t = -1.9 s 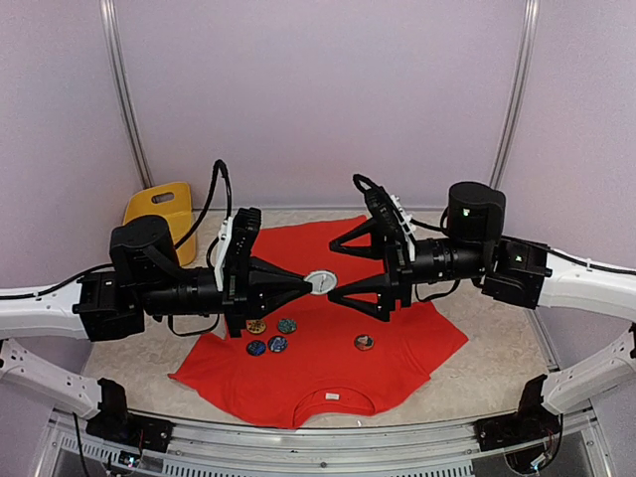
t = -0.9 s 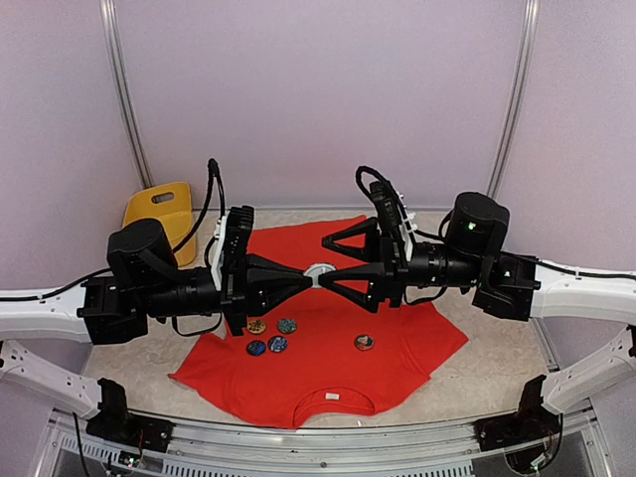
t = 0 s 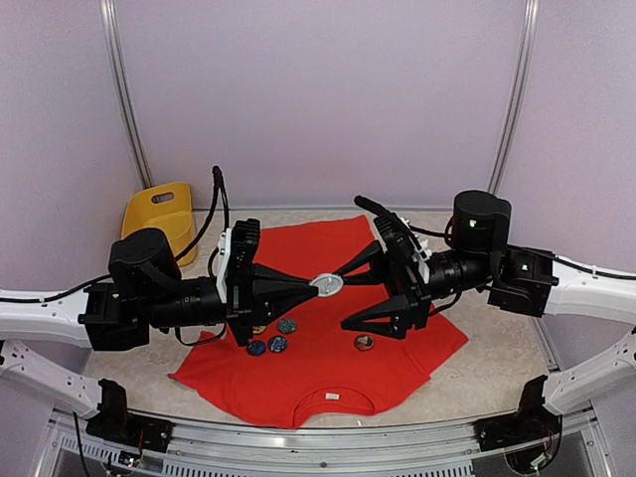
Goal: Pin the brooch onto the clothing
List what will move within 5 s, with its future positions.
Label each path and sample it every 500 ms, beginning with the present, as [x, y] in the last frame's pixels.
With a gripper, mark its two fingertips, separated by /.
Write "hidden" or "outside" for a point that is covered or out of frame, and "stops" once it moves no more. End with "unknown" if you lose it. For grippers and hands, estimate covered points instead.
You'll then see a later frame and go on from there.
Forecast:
round brooch with white back: [326, 284] [324, 282] [359, 297] [385, 319] [380, 311] [377, 311] [373, 311] [360, 322] [351, 331] [347, 335] [343, 342]
red T-shirt: [313, 326] [313, 326] [313, 326] [311, 325] [295, 322] stops
robot's left gripper: [317, 288]/[317, 288] [317, 287]/[317, 287] [283, 250]/[310, 265] [227, 303]/[251, 299] [227, 295]/[253, 293] [320, 336]/[332, 356] [323, 355]/[329, 369] [328, 365]/[328, 365] [330, 358]/[331, 358] [335, 355]/[335, 355] [336, 352]/[336, 352]
robot's right gripper: [343, 324]/[330, 281] [330, 284]/[330, 283] [361, 254]/[362, 254] [388, 321]/[388, 321] [382, 309]/[383, 309] [379, 311]/[380, 311] [374, 311]/[374, 311] [364, 318]/[364, 318] [354, 330]/[354, 329] [358, 335]/[358, 334] [346, 347]/[346, 346]

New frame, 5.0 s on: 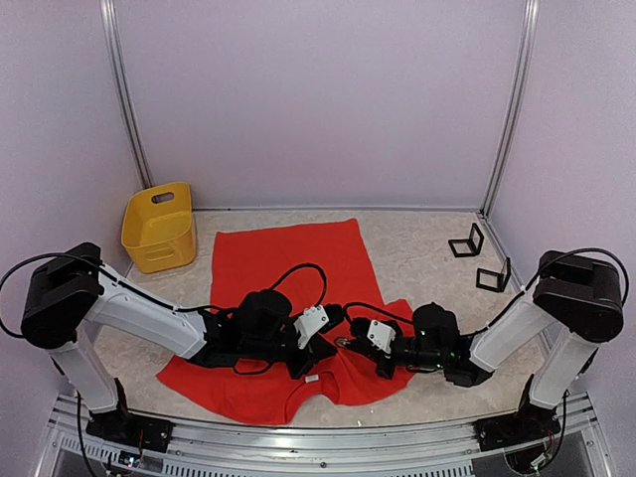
robot's left gripper: [336, 352]/[336, 352] [335, 351]/[335, 351] [332, 348]/[336, 358] [326, 341]/[329, 349] [331, 348]/[332, 350] [333, 349]/[335, 354] [329, 343]/[332, 353] [335, 351]/[335, 351] [335, 350]/[335, 351] [334, 349]/[334, 349] [332, 344]/[333, 345]
robot's right gripper: [346, 347]/[346, 346] [345, 355]/[345, 354] [343, 351]/[344, 350] [342, 354]/[342, 353] [342, 354]/[342, 353] [342, 354]/[342, 354] [345, 351]/[345, 351] [343, 353]/[343, 353] [339, 358]/[341, 340] [338, 349]/[341, 336] [336, 343]/[341, 332]

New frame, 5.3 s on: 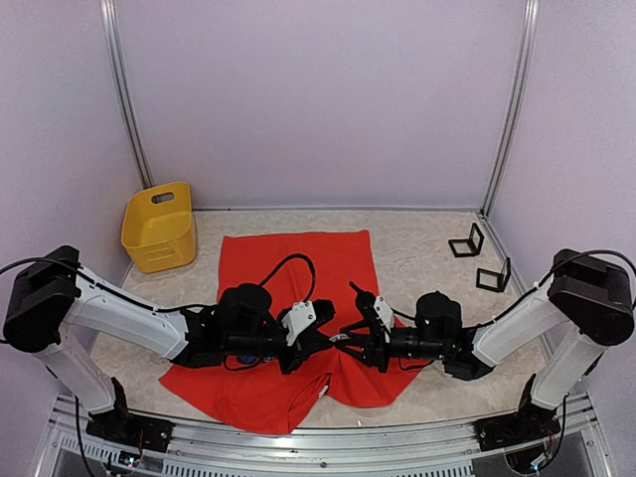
round brooch with white back: [339, 338] [338, 334] [337, 332] [335, 333] [330, 344] [329, 361] [330, 365] [333, 351] [341, 336] [349, 329] [352, 344]
red T-shirt: [299, 329] [299, 328] [299, 328] [299, 328] [299, 330] [299, 331] [299, 331] [300, 327] [307, 316] [311, 309] [309, 314]
robot's left gripper: [332, 344]/[332, 344] [332, 341]/[332, 341] [332, 338]/[332, 339] [328, 340]/[328, 340] [326, 342]/[326, 342] [325, 360]/[325, 360] [332, 353]/[337, 384] [235, 289]/[252, 292] [230, 276]/[246, 277] [234, 263]/[253, 266] [229, 283]/[248, 285]
robot's right gripper: [336, 343]/[341, 331] [337, 339]/[342, 330] [338, 336]/[343, 327] [341, 332]/[347, 319] [358, 318]/[366, 308] [357, 311]/[364, 309] [367, 310]/[374, 308] [363, 288]/[368, 286] [380, 265]/[386, 263] [368, 321]/[371, 319] [393, 380]/[394, 380]

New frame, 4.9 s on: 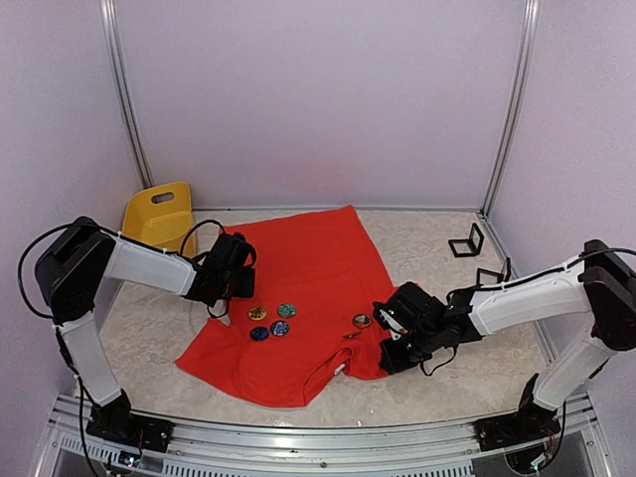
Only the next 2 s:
round brooch with white back: [351, 335] [354, 364] stops
red T-shirt: [308, 310] [310, 323] stops
robot's left gripper: [233, 279]/[251, 281] [243, 279]/[263, 283] [238, 334]/[259, 339] [220, 336]/[242, 338] [158, 283]/[191, 270]
robot's right gripper: [383, 367]/[384, 367] [381, 352]/[383, 351] [366, 333]/[368, 332] [394, 310]/[396, 309] [442, 265]/[467, 269]

